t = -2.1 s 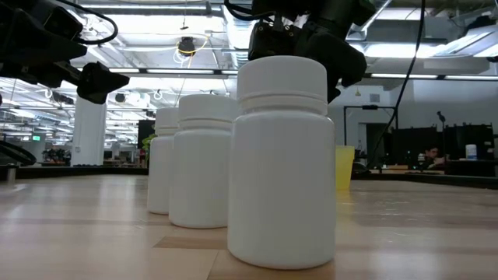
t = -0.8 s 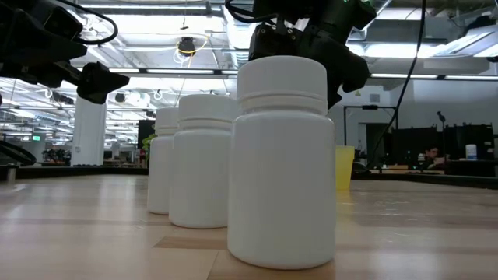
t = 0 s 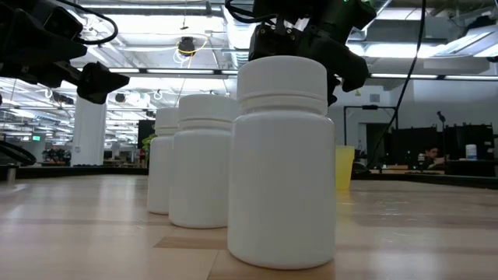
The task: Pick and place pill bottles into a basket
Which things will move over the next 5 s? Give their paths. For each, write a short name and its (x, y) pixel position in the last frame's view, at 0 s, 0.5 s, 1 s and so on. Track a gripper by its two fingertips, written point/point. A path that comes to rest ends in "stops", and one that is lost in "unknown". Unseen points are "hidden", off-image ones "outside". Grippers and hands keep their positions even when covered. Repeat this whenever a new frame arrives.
white pill bottle: hidden hidden hidden (333, 92) (336, 102) (338, 123) (335, 135) (335, 148) (336, 155) (340, 157) (341, 158)
robot's right gripper: (280, 143)/(271, 143) (284, 142)/(276, 143) (303, 103)/(295, 108) (327, 75)/(320, 80) (332, 83)/(327, 86) (333, 107)/(329, 108) (331, 112)/(326, 113) (330, 126)/(326, 127) (331, 133)/(326, 133) (337, 135)/(331, 135) (338, 135)/(332, 135)

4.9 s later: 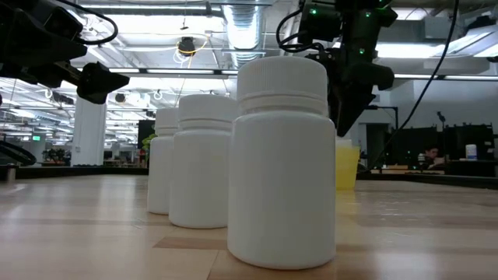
robot's right gripper: (338, 135)/(332, 135) (339, 135)/(332, 135) (339, 135)/(333, 135) (339, 145)/(332, 144) (339, 145)/(332, 143) (342, 138)/(334, 138) (337, 31)/(327, 42) (342, 89)/(336, 98) (348, 122)/(338, 131) (351, 124)/(329, 138) (349, 137)/(325, 148)

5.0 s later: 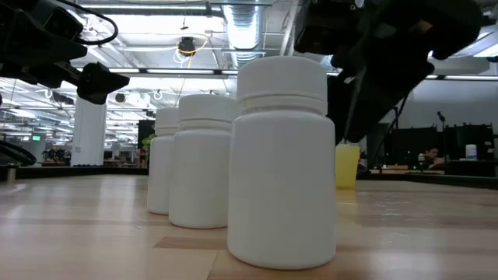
robot's right gripper: (349, 137)/(325, 148) (345, 126)/(318, 139) (335, 111)/(313, 125) (335, 139)/(312, 150) (316, 147)/(294, 156) (299, 136)/(278, 148) (288, 131)/(268, 143) (289, 131)/(268, 143) (288, 131)/(268, 143) (288, 135)/(276, 143) (288, 136)/(276, 143)

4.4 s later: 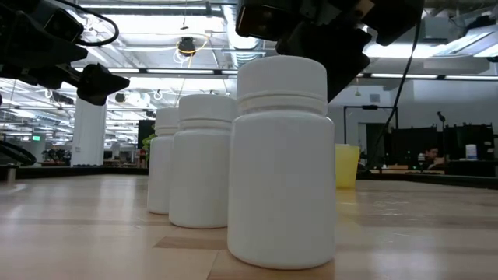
white pill bottle: hidden hidden hidden hidden hidden (272, 54) (254, 62) (242, 90) hidden hidden hidden
robot's right gripper: (288, 135)/(275, 143) (289, 135)/(276, 143) (288, 135)/(276, 143) (293, 132)/(280, 141) (302, 84)/(291, 98) (274, 36)/(268, 50) (256, 45)/(253, 54) (243, 82)/(239, 88) (238, 117)/(234, 119) (236, 137)/(232, 138) (239, 140)/(233, 140)

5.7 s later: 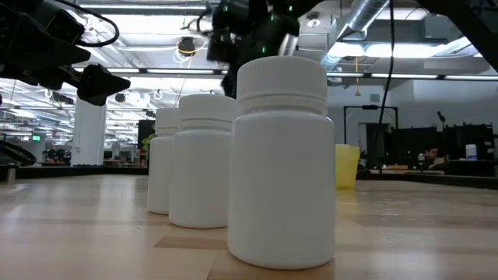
robot's right gripper: (227, 118)/(222, 120) (284, 23)/(277, 39) (399, 42)/(379, 71) (414, 94)/(380, 135) (399, 120)/(341, 142) (374, 124)/(326, 141) (391, 121)/(335, 139) (366, 85)/(309, 114) (356, 65)/(292, 95) (342, 63)/(279, 92) (342, 63)/(276, 91)

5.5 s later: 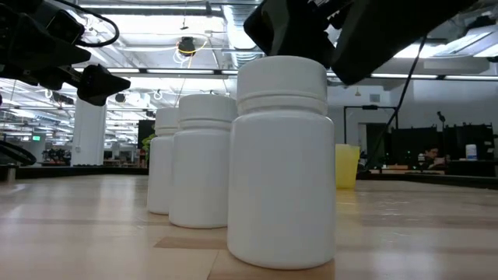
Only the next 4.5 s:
white pill bottle: (282, 163) (282, 163) (281, 162) (278, 162) (274, 162) (281, 124) (296, 62) (310, 0) (275, 47) (276, 83)
robot's right gripper: (340, 75)/(275, 99) (334, 68)/(269, 93) (341, 112)/(273, 126) (332, 126)/(253, 144) (306, 110)/(247, 129) (311, 101)/(252, 124) outside/(306, 36) outside (277, 41)/(267, 50) (273, 75)/(269, 80)

